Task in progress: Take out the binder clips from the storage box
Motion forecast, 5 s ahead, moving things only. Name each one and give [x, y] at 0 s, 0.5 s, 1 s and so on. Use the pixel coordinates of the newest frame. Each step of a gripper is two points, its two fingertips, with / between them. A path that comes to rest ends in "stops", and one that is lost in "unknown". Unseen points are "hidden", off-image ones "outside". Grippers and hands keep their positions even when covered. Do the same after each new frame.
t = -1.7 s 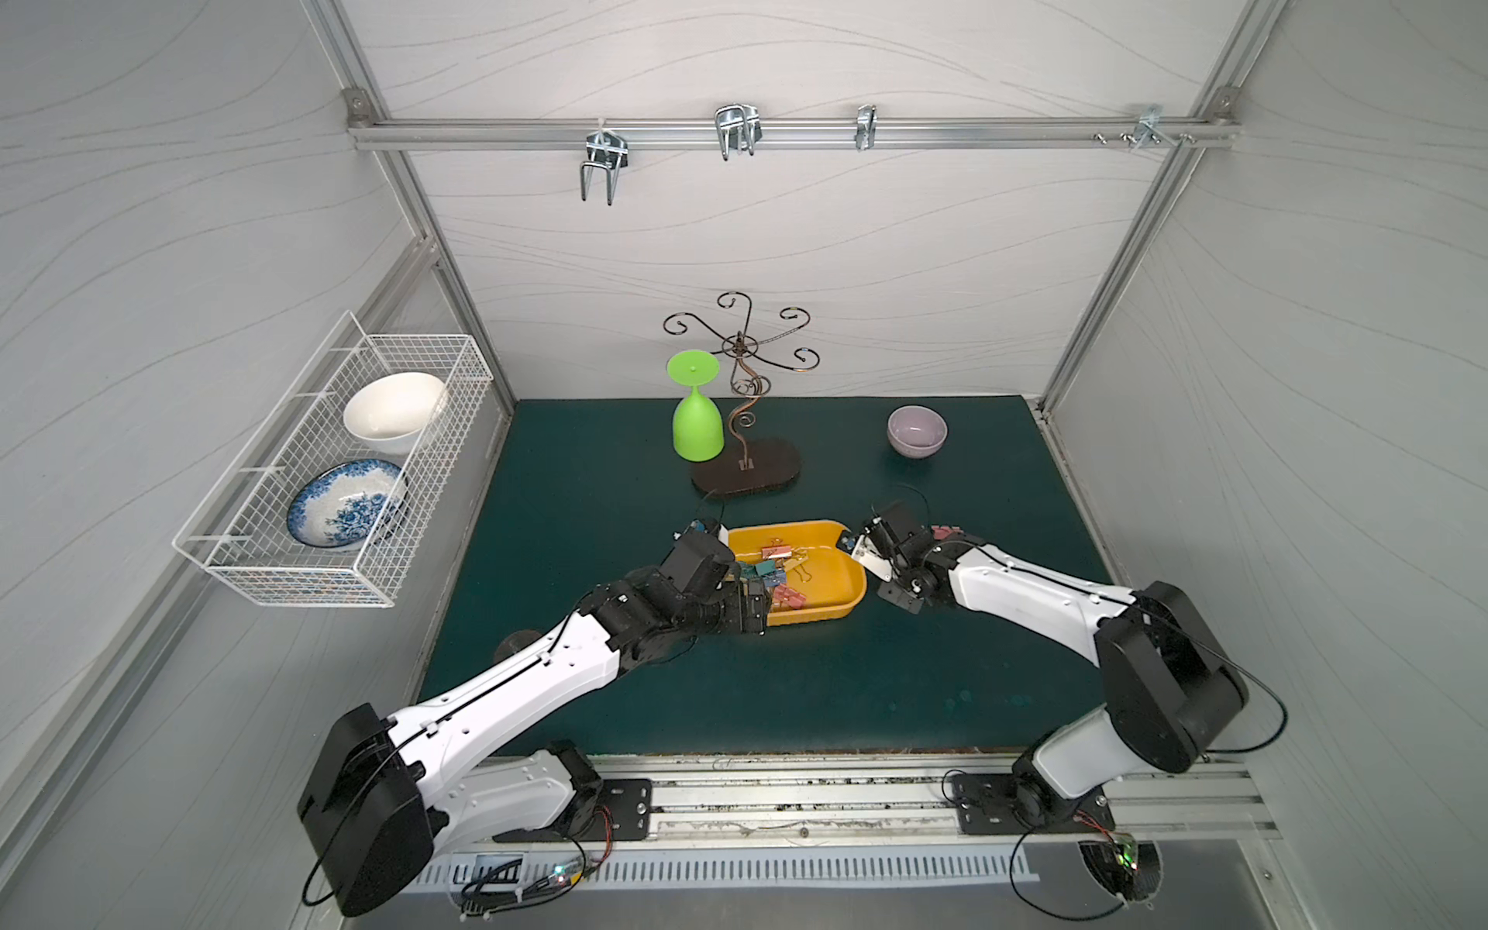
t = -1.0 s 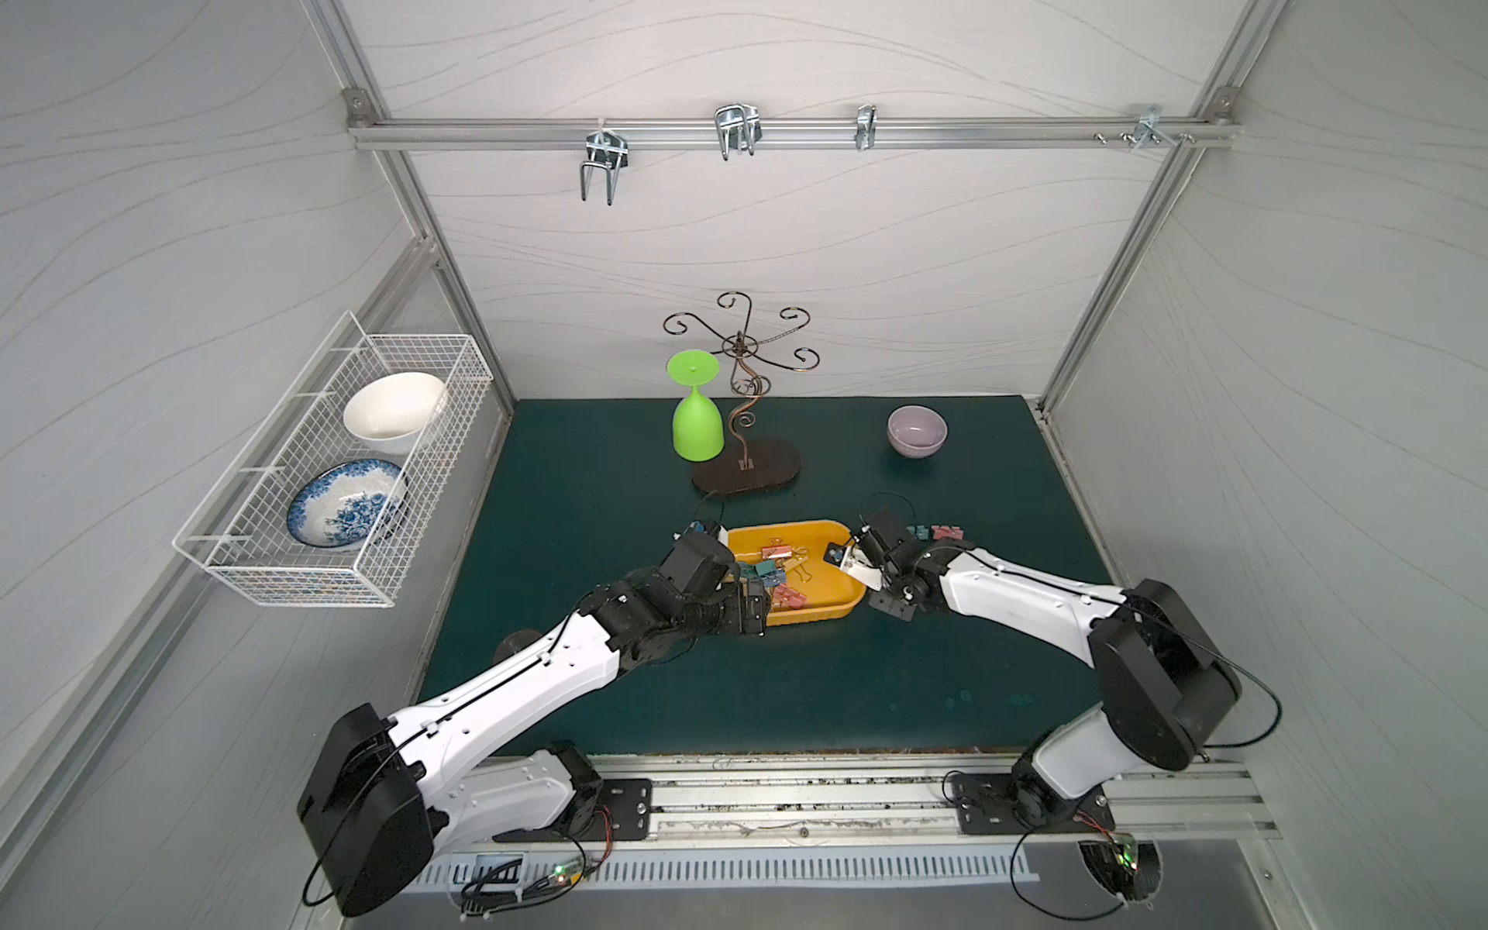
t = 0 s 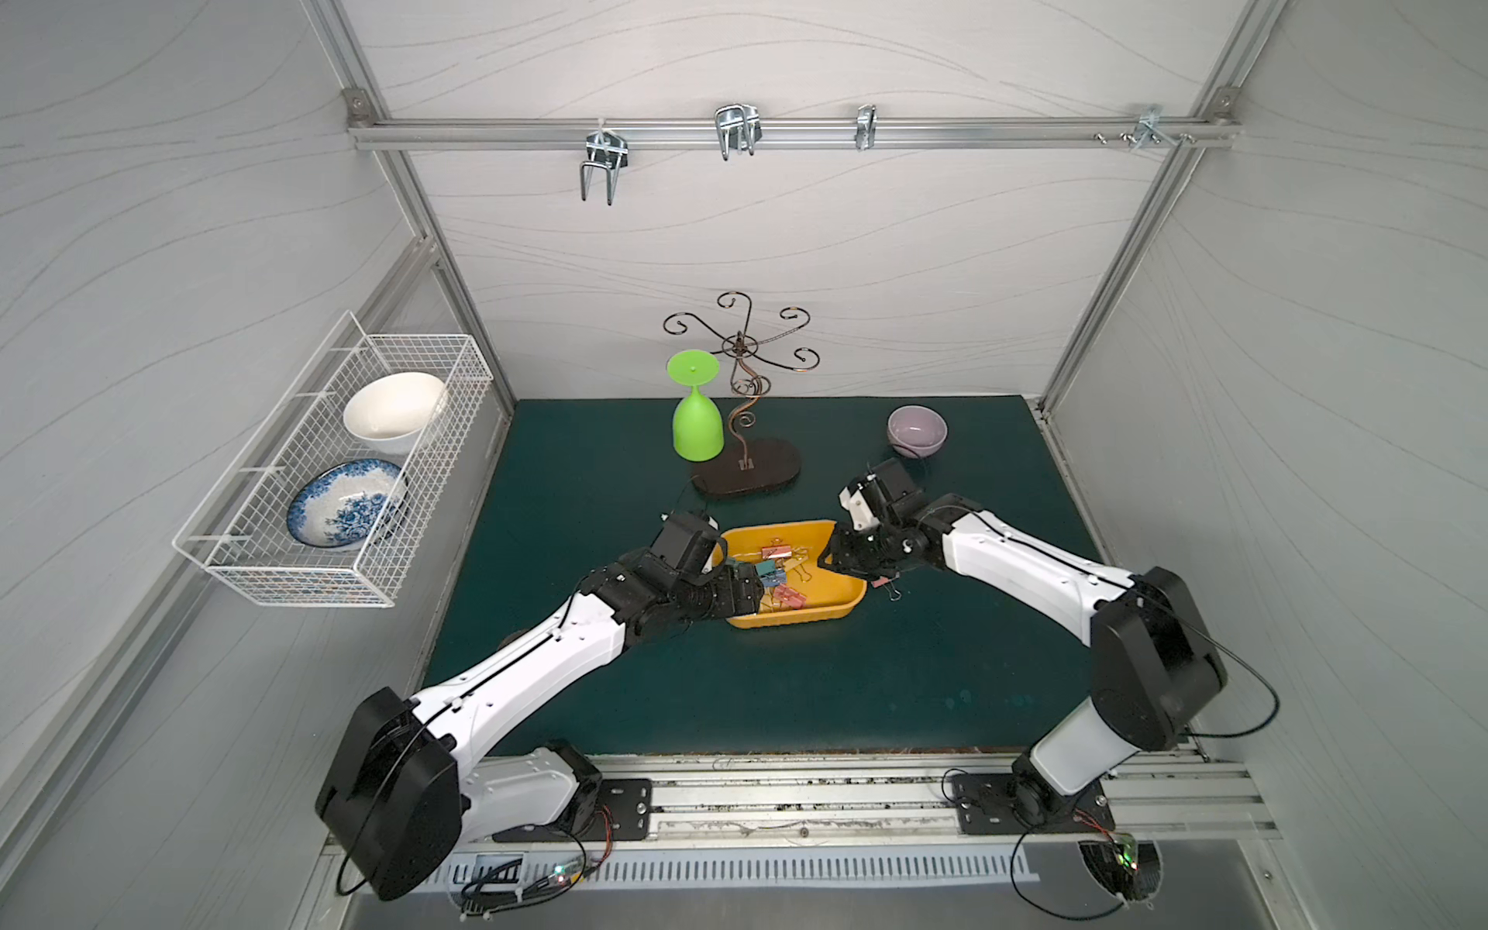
teal binder clip: [770, 570] [771, 570] [772, 570] [772, 570] [776, 571] [789, 562] [794, 571] [786, 584] [779, 577] [794, 557] [921, 556]
blue binder clip: [774, 579] [772, 579] [770, 580] [770, 581] [771, 581] [798, 577] [816, 584] [804, 598] [793, 591] stops
robot's left gripper: [711, 597]/[763, 589] [723, 583]/[767, 573] [717, 580]/[762, 569] [713, 581]/[760, 569] [713, 582]/[760, 569] [713, 578]/[760, 565] [719, 576]/[765, 563] [719, 577]/[765, 563] [719, 577]/[765, 563] [718, 576]/[765, 562] [747, 593]/[795, 586]
robot's right gripper: [819, 561]/[833, 564] [782, 546]/[794, 551] [760, 546]/[774, 552] [762, 547]/[772, 551] [774, 556]/[774, 556] [788, 539]/[788, 539] [798, 554]/[798, 554] [788, 567]/[788, 567] [777, 558]/[777, 558] [796, 539]/[796, 539] [959, 564]/[959, 564]

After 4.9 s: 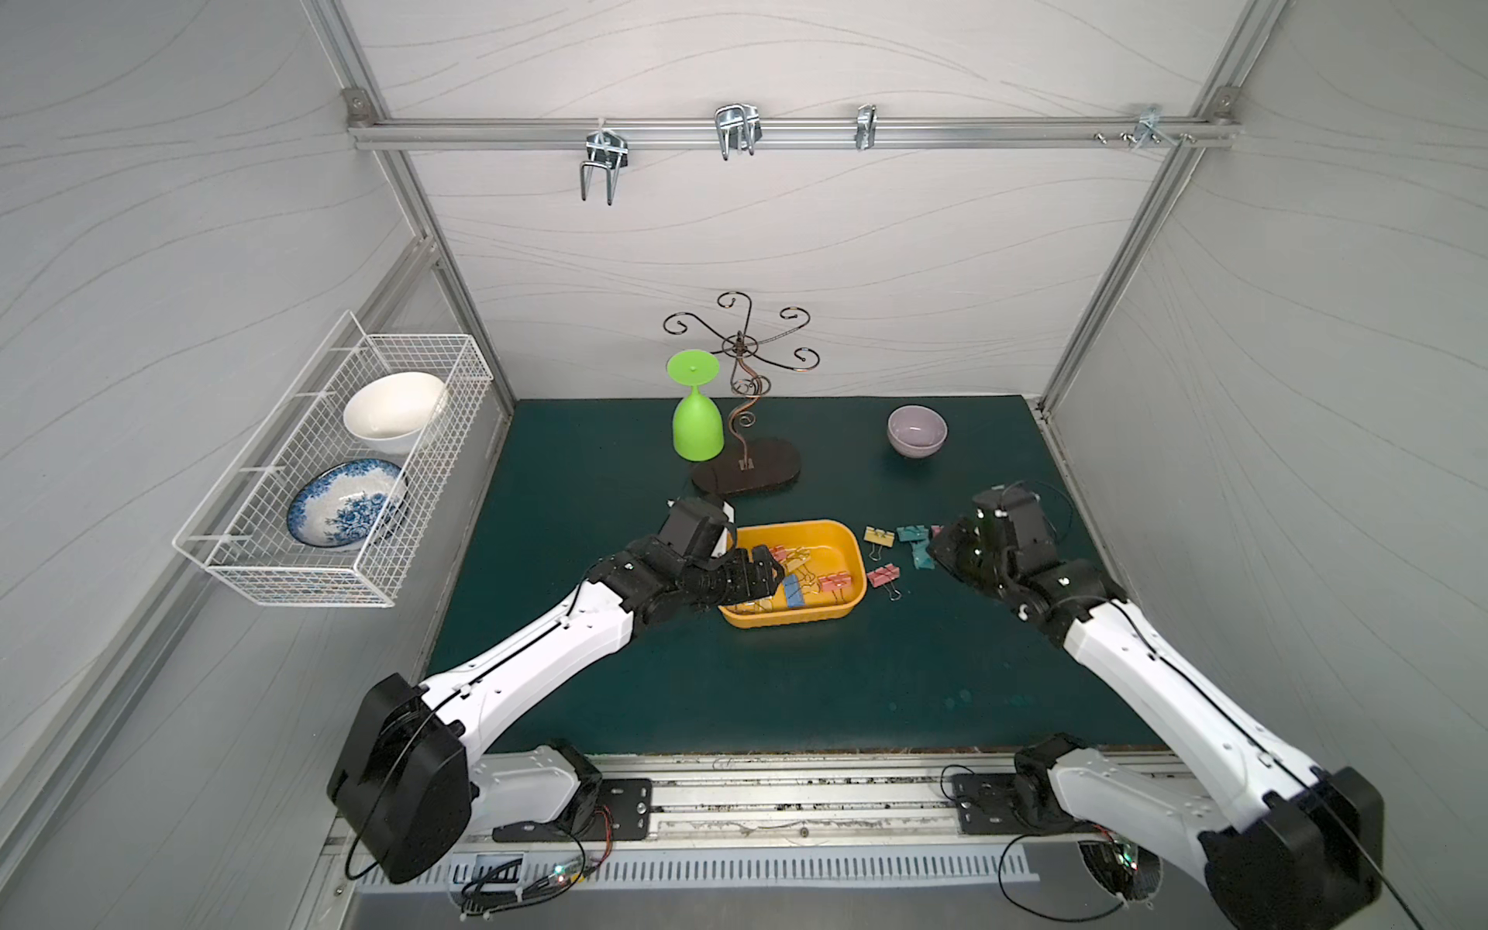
robot's right gripper: [939, 539]/[939, 539] [966, 599]/[966, 599] [948, 575]/[948, 575] [940, 566]/[940, 566] [932, 573]/[935, 579] [929, 569]/[930, 570] [930, 566]/[930, 566] [926, 556]/[934, 572] [904, 542]/[926, 560] [815, 551]/[829, 557] [802, 550]/[816, 559]

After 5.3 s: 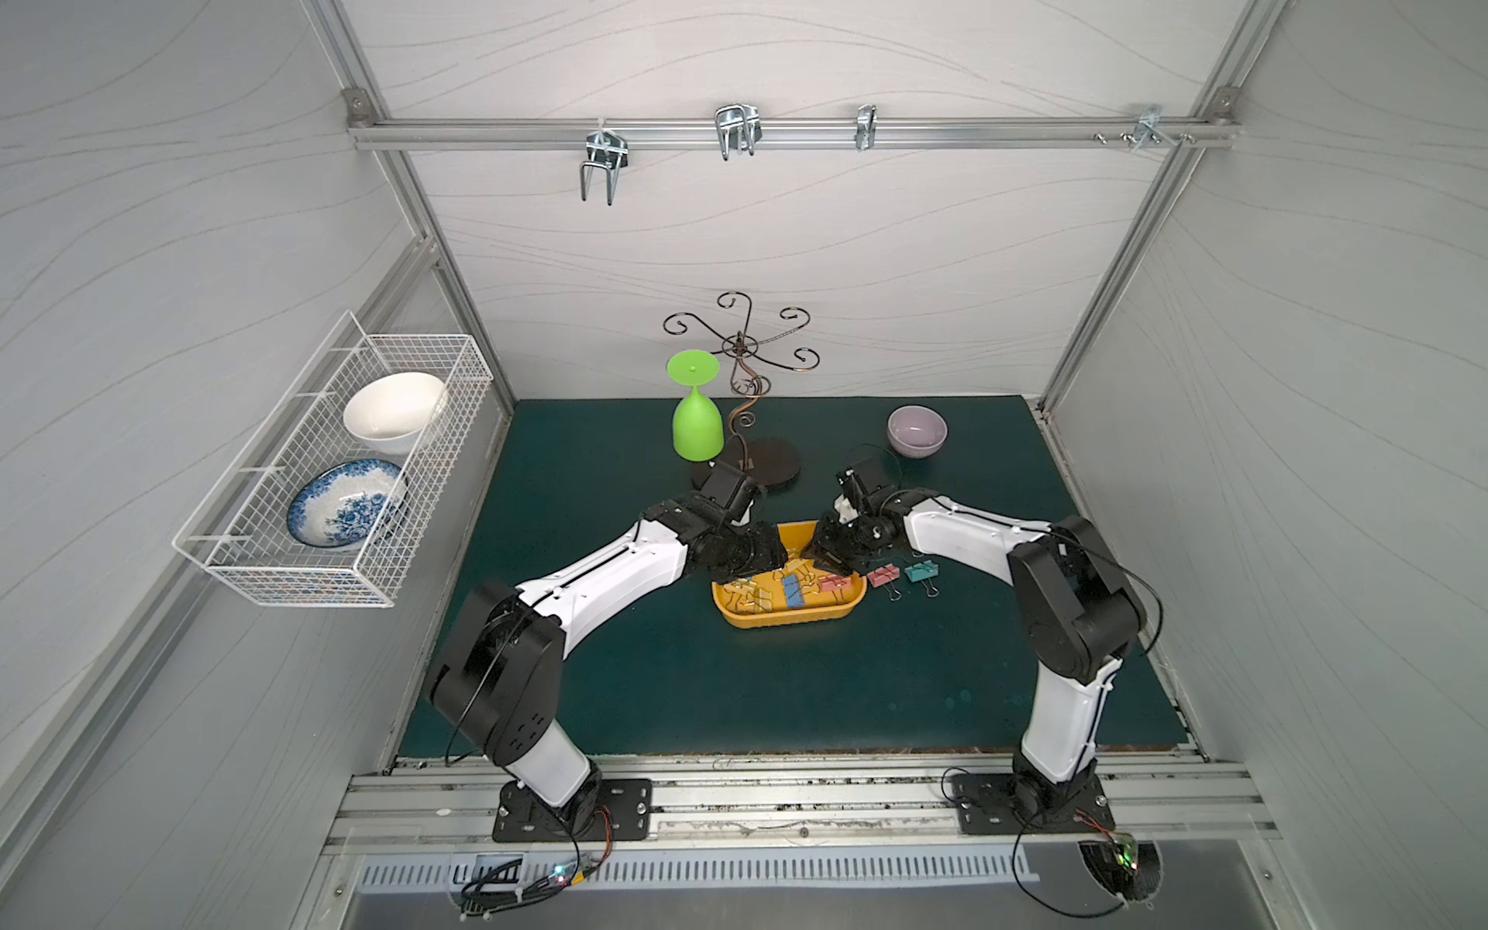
yellow binder clip: [809, 574] [804, 567] [850, 552] [930, 553] [967, 575] [958, 575] [954, 570] [958, 572] [958, 572] hidden hidden
robot's left gripper: [754, 566]/[787, 558] [757, 568]/[790, 561] [763, 563]/[798, 555] [806, 573]/[861, 574] [862, 587]/[918, 604] [862, 583]/[919, 602] [853, 577]/[911, 596] [799, 555]/[854, 572] [744, 566]/[774, 555] stops
robot's right gripper: [801, 555]/[813, 563] [804, 550]/[804, 550] [847, 519]/[847, 519] [951, 542]/[951, 542] [984, 575]/[984, 575] [970, 573]/[970, 573] [968, 568]/[970, 581] [973, 544]/[980, 563] [868, 530]/[882, 539] [821, 553]/[839, 554] [813, 561]/[831, 561]

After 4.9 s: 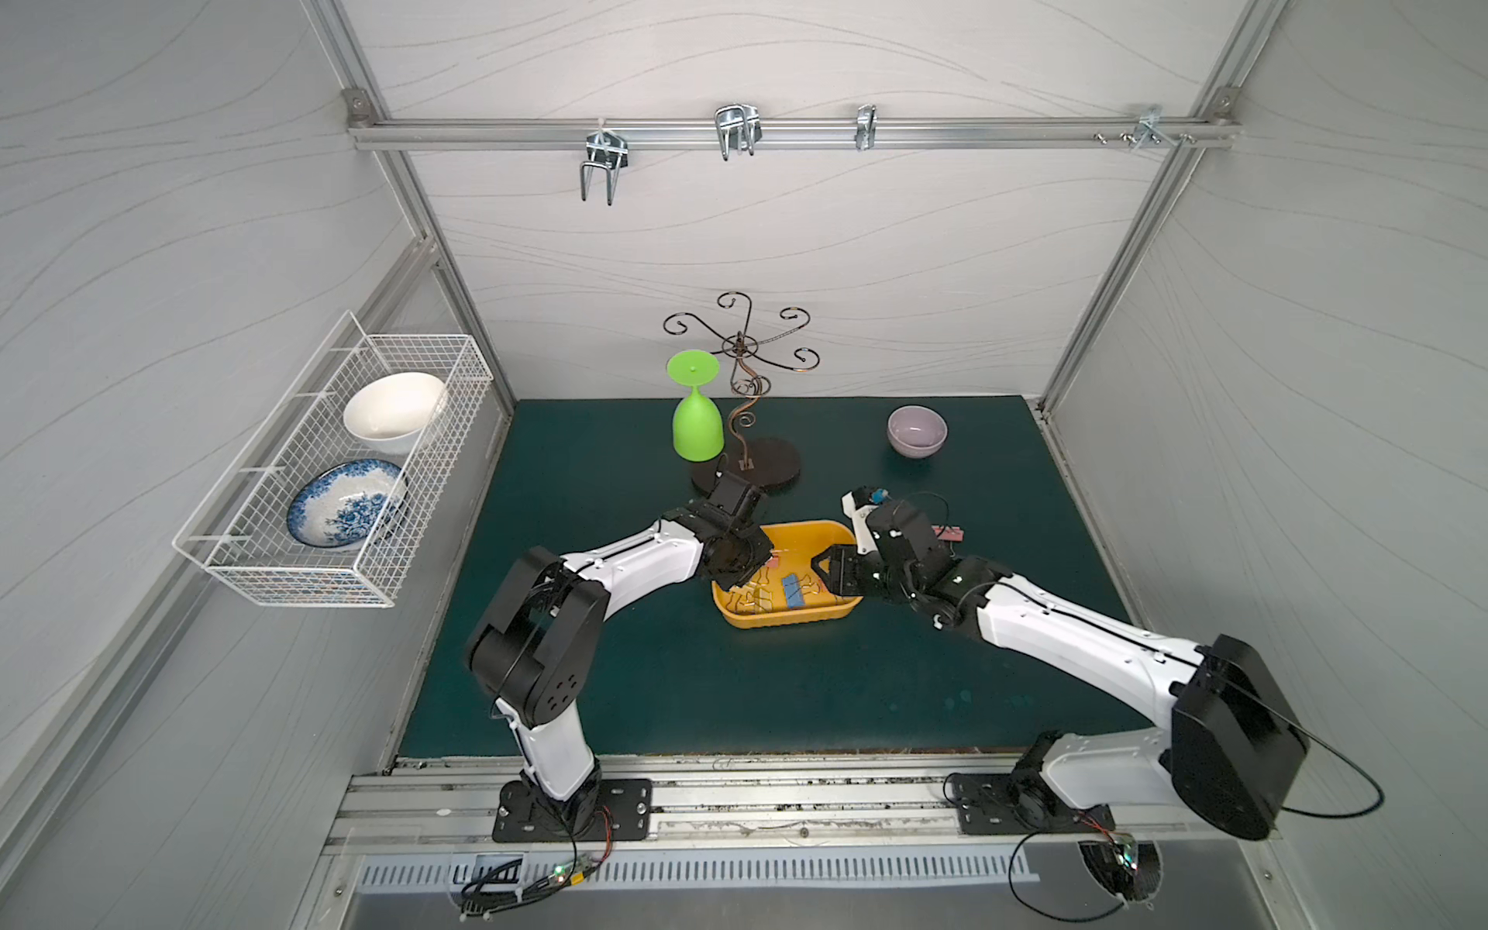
pink binder clip: [770, 563] [777, 567] [784, 560] [784, 535] [711, 518] [637, 546] [633, 562] hidden hidden hidden hidden
robot's left gripper: [754, 566]/[766, 555] [767, 558]/[768, 557] [776, 549]/[777, 548] [773, 528]/[774, 527] [698, 519]/[698, 518] [624, 545]/[624, 544] [623, 556]/[623, 555] [623, 565]/[623, 564] [616, 583]/[622, 558] [677, 548]/[687, 532] [728, 570]/[736, 563]
robot's right gripper: [813, 561]/[831, 560] [814, 562]/[831, 562] [816, 562]/[836, 563] [813, 564]/[840, 567] [786, 562]/[821, 564] [740, 575]/[781, 568] [709, 589]/[756, 576] [707, 588]/[754, 574] [753, 563]/[808, 553] [782, 556]/[837, 554] [793, 556]/[846, 560]

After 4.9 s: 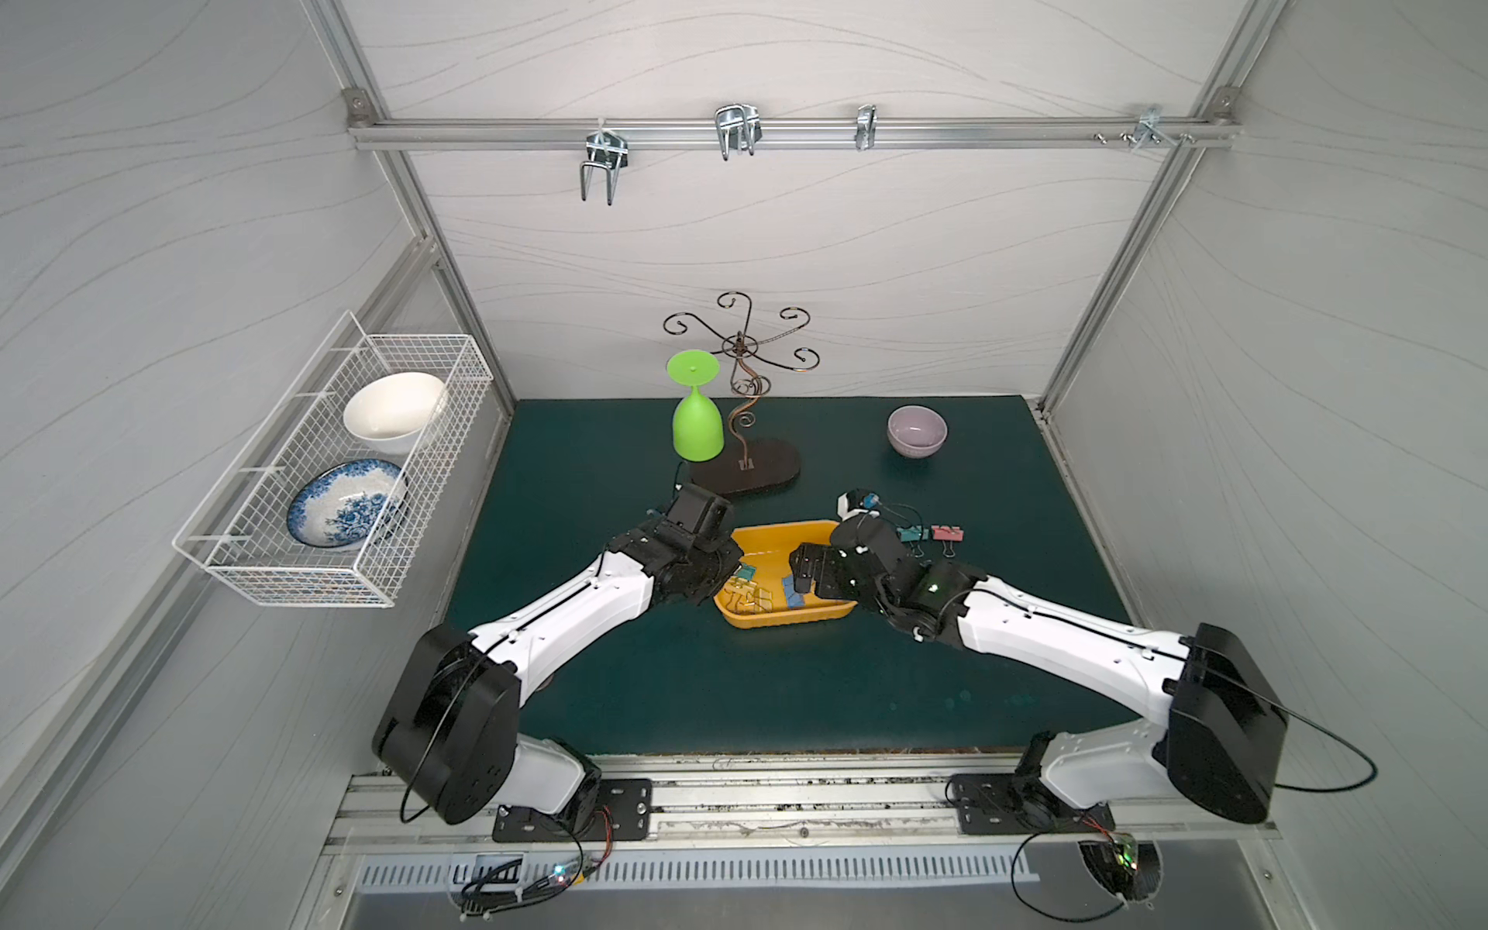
teal binder clip: [742, 572] [742, 572] [742, 572] [742, 571] [746, 568] [751, 565] [756, 567] [756, 565] [756, 565] [764, 558] [784, 545]
robot's left gripper: [727, 569]/[735, 560] [731, 565]/[737, 558] [730, 569]/[737, 561] [727, 574]/[734, 567] [732, 565]/[733, 564] [745, 551]/[746, 551] [755, 545]/[756, 544] [727, 565]/[739, 554] [738, 564]/[747, 556] [757, 551]/[758, 550] [775, 539]/[776, 538]

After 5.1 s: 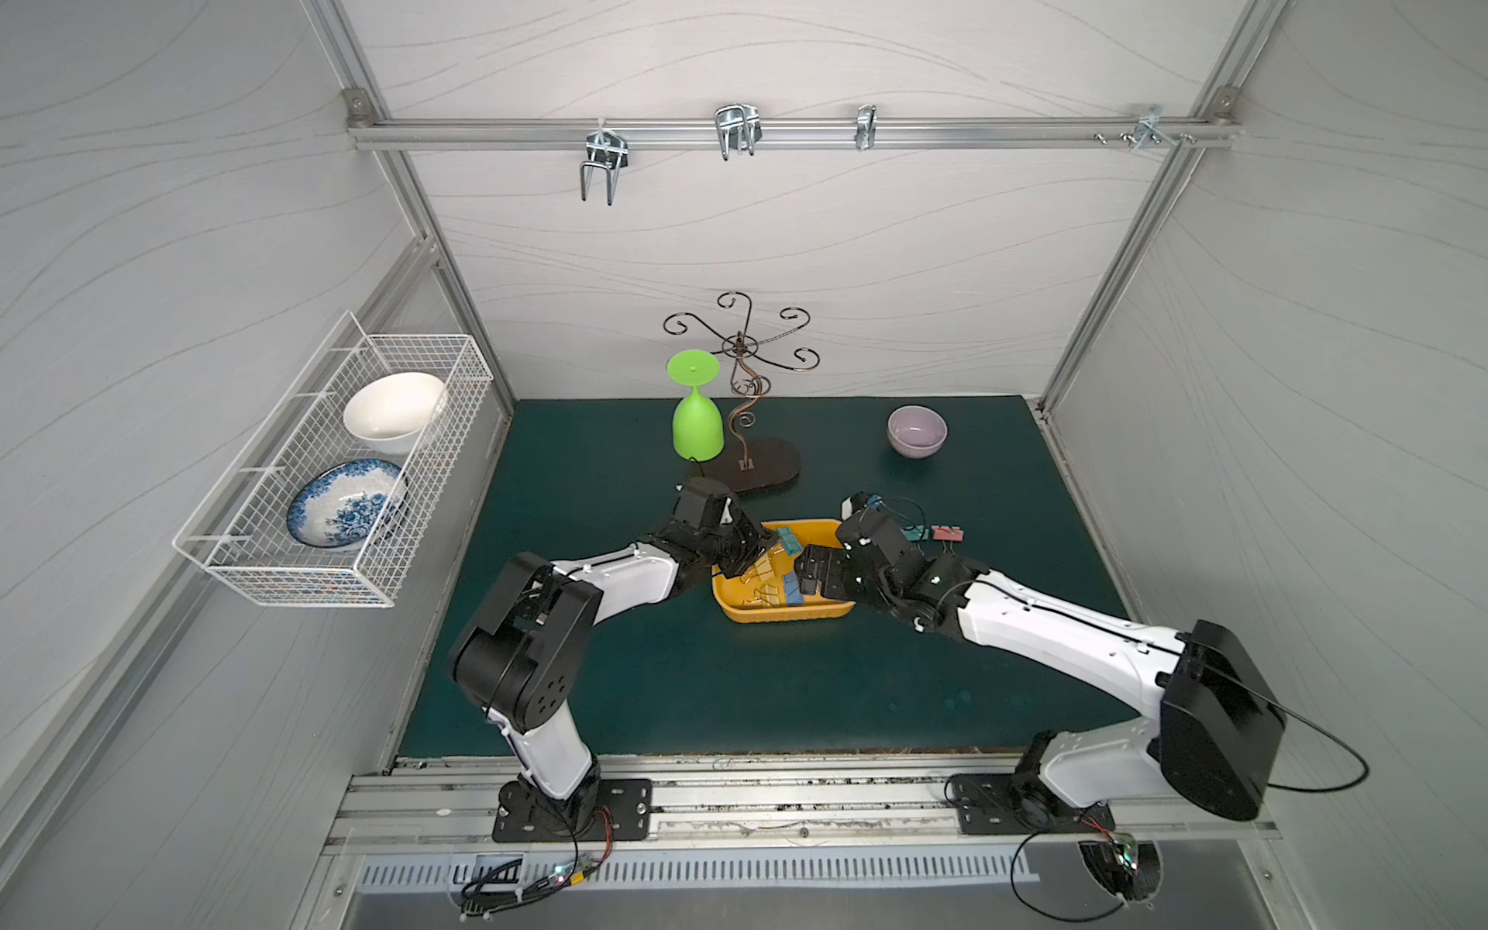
teal binder clip: [788, 542] [778, 524] [740, 516] [670, 562] [675, 572] hidden hidden hidden hidden hidden hidden
robot's left gripper: [775, 536]/[776, 535] [778, 525]/[778, 524] [722, 517]/[722, 516] [655, 560]/[656, 559] [662, 565]/[662, 564] [665, 571]/[668, 560] [683, 558]/[696, 545] [741, 569]/[756, 568] [749, 569]/[763, 570] [753, 576]/[764, 577] [761, 571]/[767, 572]
robot's right gripper: [799, 561]/[850, 567] [805, 558]/[857, 565] [792, 557]/[843, 560] [744, 575]/[795, 569] [738, 574]/[789, 563] [744, 574]/[795, 564] [767, 569]/[818, 563] [794, 563]/[845, 565] stops

